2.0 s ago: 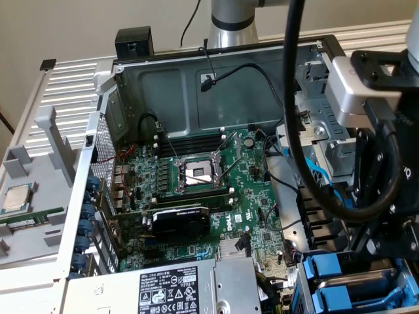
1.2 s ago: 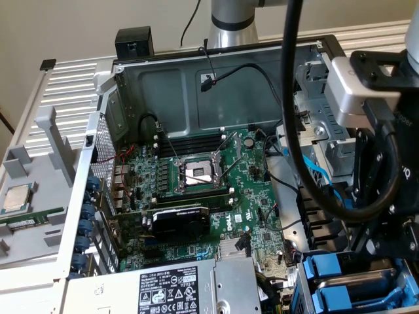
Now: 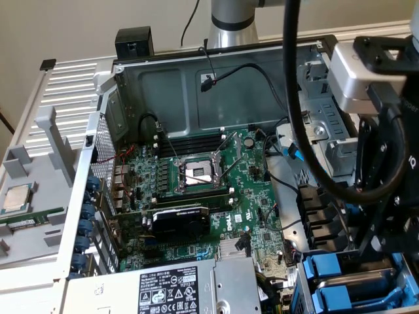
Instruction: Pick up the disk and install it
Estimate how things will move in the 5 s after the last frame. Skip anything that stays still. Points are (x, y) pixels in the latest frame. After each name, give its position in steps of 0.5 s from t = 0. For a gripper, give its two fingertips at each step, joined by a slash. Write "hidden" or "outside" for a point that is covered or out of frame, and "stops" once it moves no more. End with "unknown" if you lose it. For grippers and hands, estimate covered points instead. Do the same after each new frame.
black two-finger gripper: (359, 256)/(365, 261) (364, 246)/(372, 251) (370, 234)/(379, 239) (376, 219)/(386, 225) (379, 209)/(388, 215) (380, 200)/(390, 207) (380, 199)/(390, 205) (379, 198)/(389, 205) (378, 198)/(388, 204) stops

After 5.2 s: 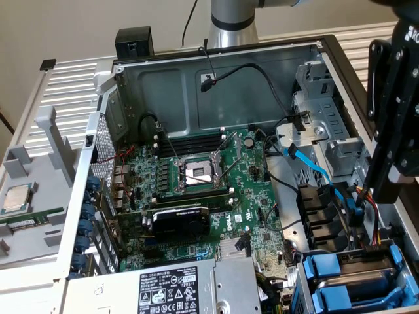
black two-finger gripper: (375, 196)/(384, 203) (368, 197)/(378, 204) (363, 202)/(373, 208) (359, 206)/(369, 213) (356, 209)/(366, 215) (353, 210)/(362, 217) (350, 212)/(359, 219) (346, 217)/(355, 223) (344, 219)/(353, 225) stops

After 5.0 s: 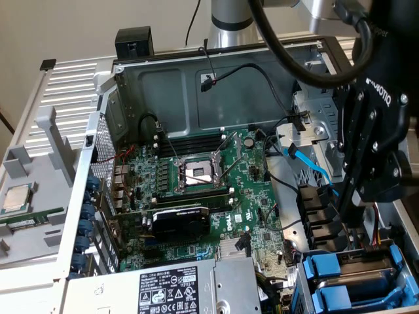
black two-finger gripper: (342, 220)/(350, 226) (342, 220)/(350, 226) (342, 221)/(350, 227) (342, 222)/(350, 228) (343, 226)/(352, 231) (345, 230)/(353, 235) (346, 234)/(354, 239) (348, 237)/(355, 242) (349, 241)/(356, 246) (350, 244)/(358, 250) (351, 246)/(358, 252)

